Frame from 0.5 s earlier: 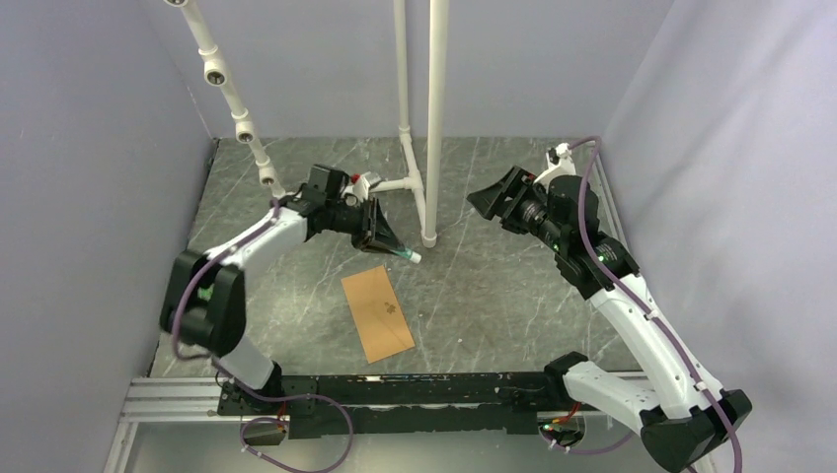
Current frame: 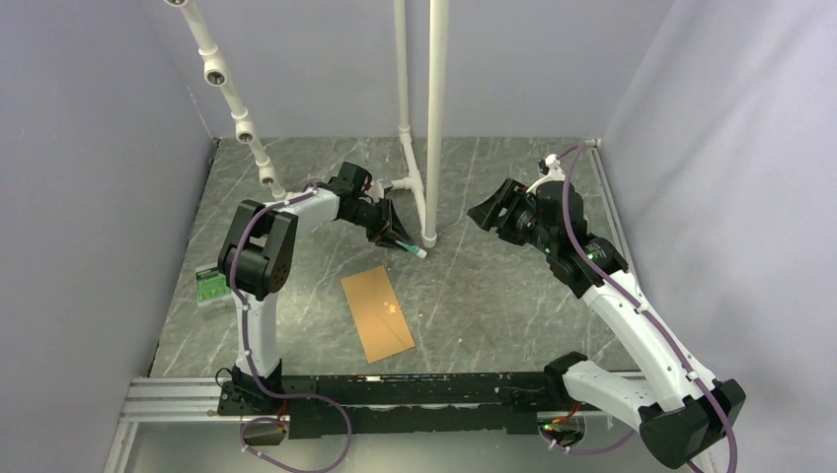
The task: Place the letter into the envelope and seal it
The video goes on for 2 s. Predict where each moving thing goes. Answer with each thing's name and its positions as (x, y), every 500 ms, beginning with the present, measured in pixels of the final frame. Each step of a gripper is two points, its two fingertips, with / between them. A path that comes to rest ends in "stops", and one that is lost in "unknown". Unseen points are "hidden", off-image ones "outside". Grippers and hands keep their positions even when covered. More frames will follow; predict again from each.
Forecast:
robot's left gripper: (409, 248)/(413, 245) (404, 255)/(415, 246) (382, 244)/(410, 232) (297, 248)/(336, 237) (195, 253)/(241, 239)
robot's right gripper: (472, 210)/(492, 219) (475, 209)/(496, 218) (484, 215)/(515, 226) (519, 213)/(560, 228) (539, 194)/(582, 215)

